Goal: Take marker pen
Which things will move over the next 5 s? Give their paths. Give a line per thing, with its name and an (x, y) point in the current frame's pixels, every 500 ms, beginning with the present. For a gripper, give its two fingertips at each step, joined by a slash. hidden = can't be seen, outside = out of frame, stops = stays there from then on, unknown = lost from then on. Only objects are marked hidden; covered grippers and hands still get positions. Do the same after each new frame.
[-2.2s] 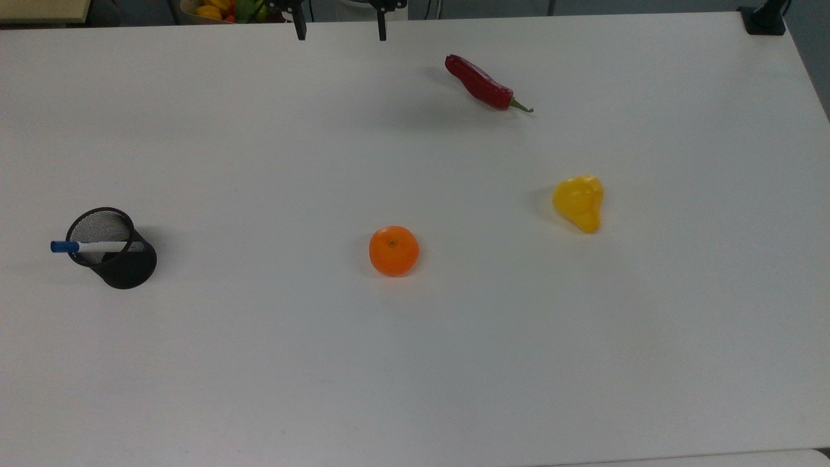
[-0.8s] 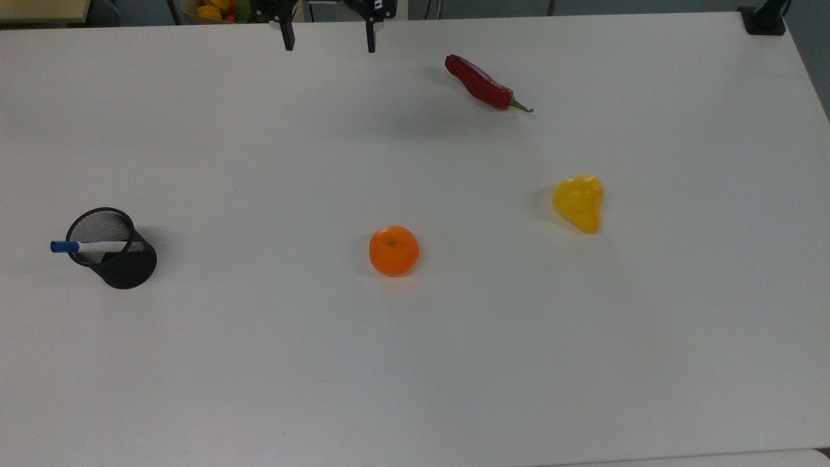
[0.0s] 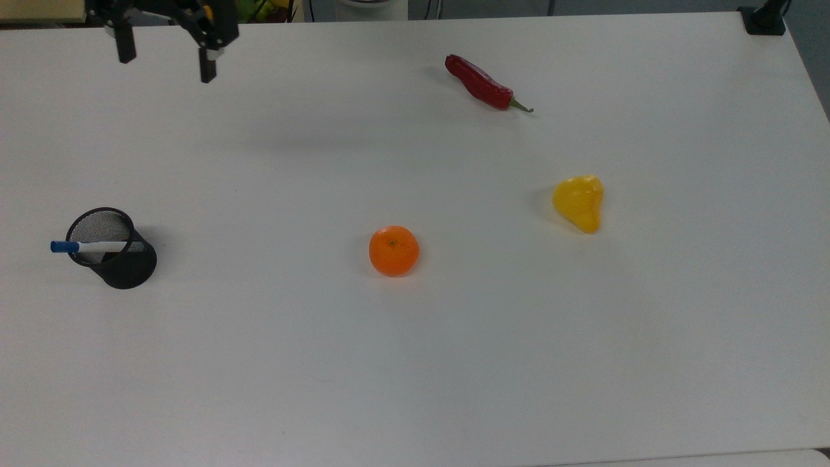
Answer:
white marker pen with blue cap: (99, 246) (99, 246) (99, 246) (99, 246) (99, 246) (99, 246) (99, 246) (99, 245) (97, 245) (85, 241) (61, 221)
gripper: (130, 62)/(205, 80) (35, 71)/(97, 99) (10, 127)/(53, 158) (16, 179)/(50, 207) (35, 208)/(68, 235) (41, 222)/(75, 249) (39, 232)/(70, 257) (42, 248)/(50, 254) (44, 249)/(52, 256) (28, 244)/(36, 251) outside

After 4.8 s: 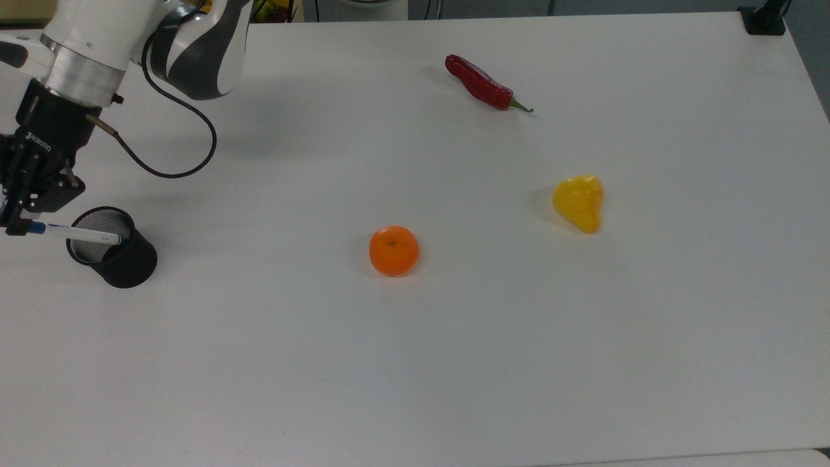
white marker pen with blue cap: (70, 233) (48, 202) (86, 178) (219, 137) (321, 108) (348, 103) (373, 129) (390, 147) (393, 158) (399, 161) (403, 162)
gripper: (3, 229)/(11, 235) outside outside/(7, 169) (153, 149)/(164, 154) (280, 143)/(291, 145) (334, 148)/(345, 147) (371, 176)/(382, 174) (389, 195)/(399, 193) (392, 205)/(402, 203) (379, 206)/(414, 199) (361, 200)/(417, 191)

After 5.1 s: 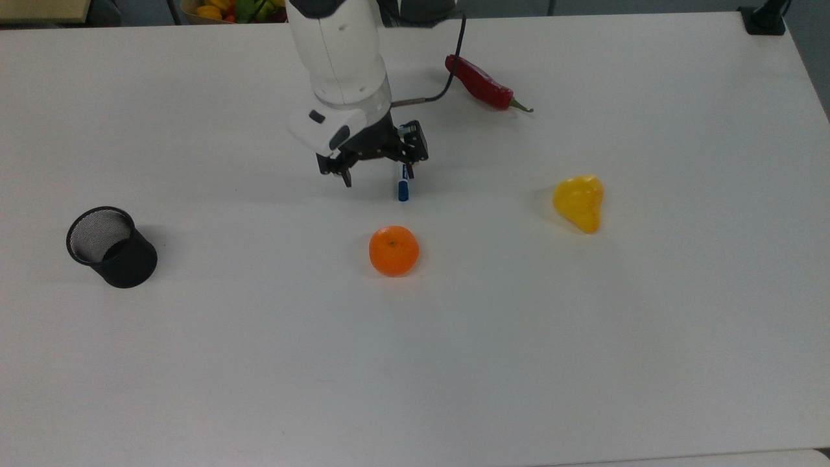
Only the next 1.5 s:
gripper: (353, 186)/(411, 178) (294, 60)/(362, 64) (287, 1)/(358, 6) (284, 24)/(359, 21)

